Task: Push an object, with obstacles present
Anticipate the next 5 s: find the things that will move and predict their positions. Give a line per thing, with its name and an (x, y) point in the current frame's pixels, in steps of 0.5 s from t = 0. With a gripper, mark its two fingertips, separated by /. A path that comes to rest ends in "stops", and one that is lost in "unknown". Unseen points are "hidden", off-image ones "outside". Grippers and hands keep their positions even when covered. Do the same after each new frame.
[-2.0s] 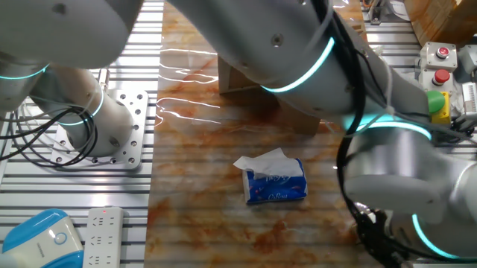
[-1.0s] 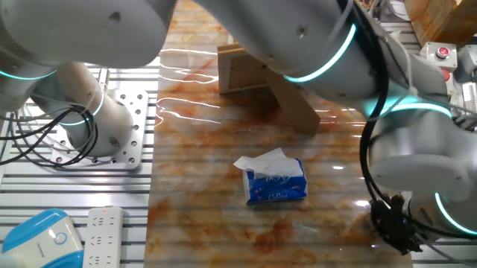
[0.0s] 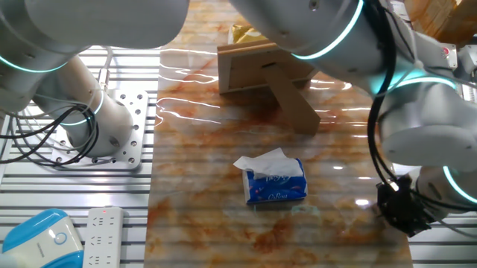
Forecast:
gripper: (382, 218)/(382, 218) (380, 231)/(380, 231) (384, 237)/(384, 237) (391, 238)/(391, 238) (402, 236)/(402, 236) (405, 236)/(405, 236) (405, 234)/(405, 234) (406, 232)/(406, 232) (405, 229)/(405, 229) (405, 227)/(405, 227) (405, 224)/(405, 224)

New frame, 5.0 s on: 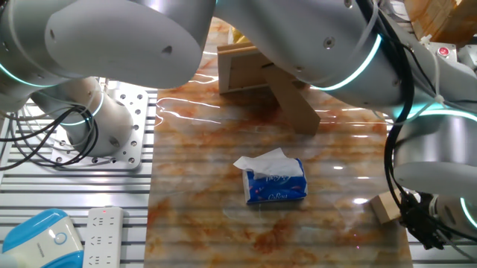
wooden block: (389, 205) (388, 202) (386, 197) (383, 192) (380, 185) (378, 177) (377, 173) stops
gripper: (405, 223)/(405, 223) (404, 218)/(404, 218) (402, 213)/(402, 213) (400, 206)/(400, 206) (397, 196)/(397, 196) (396, 185)/(396, 185) (397, 186)/(397, 186) (397, 201)/(397, 201) (387, 202)/(387, 202) (381, 202)/(381, 202) (373, 196)/(373, 196)

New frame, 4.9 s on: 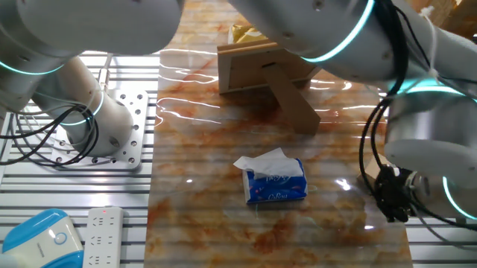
wooden block: (376, 172) (376, 172) hidden hidden hidden hidden hidden hidden (376, 172) (380, 166) (383, 160)
gripper: (373, 197)/(373, 197) (371, 194)/(371, 194) (364, 189)/(364, 189) (362, 189)/(362, 189) (362, 189)/(362, 189) (362, 189)/(362, 189) (366, 189)/(366, 189) (370, 191)/(370, 191) (374, 188)/(374, 188) (375, 181)/(375, 181) (380, 174)/(380, 174)

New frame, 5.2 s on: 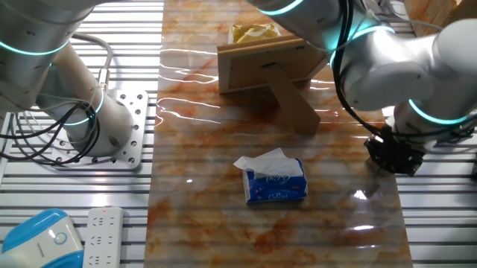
wooden block: (384, 157) (388, 151) (390, 148) (391, 146) (393, 144) (393, 144) (393, 144) (393, 144) (393, 144) (392, 143) (389, 139)
gripper: (381, 169)/(381, 169) (385, 163)/(385, 163) (385, 158)/(385, 158) (384, 153)/(384, 153) (387, 161)/(387, 161) (394, 169)/(394, 169) (404, 172)/(404, 172) (412, 166)/(412, 166) (414, 164)/(414, 164) (409, 159)/(409, 159) (405, 153)/(405, 153)

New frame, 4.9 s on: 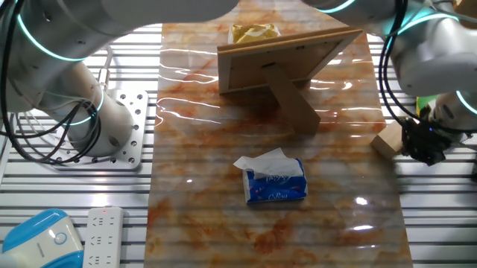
wooden block: (390, 140) (388, 136) (384, 130) (379, 123) (377, 120) (376, 119) (376, 119) (376, 119) (376, 119) (376, 117) (375, 114)
gripper: (406, 154)/(406, 154) (403, 150)/(403, 150) (398, 143)/(398, 143) (394, 136)/(394, 136) (394, 135)/(394, 135) (403, 148)/(403, 148) (395, 150)/(395, 150) (385, 146)/(385, 146) (382, 142)/(382, 142) (381, 138)/(381, 138) (382, 134)/(382, 134)

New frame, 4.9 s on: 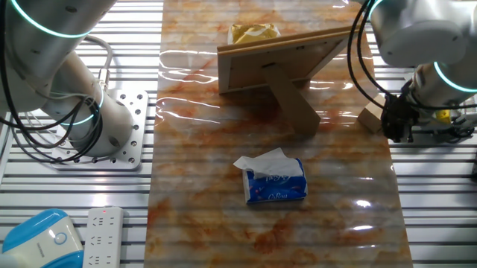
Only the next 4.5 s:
wooden block: (375, 114) (375, 112) (376, 109) (377, 106) stops
gripper: (382, 134)/(382, 134) (381, 130)/(381, 130) (384, 127)/(384, 127) (388, 122)/(388, 122) (389, 120)/(389, 120) (388, 126)/(388, 126) stops

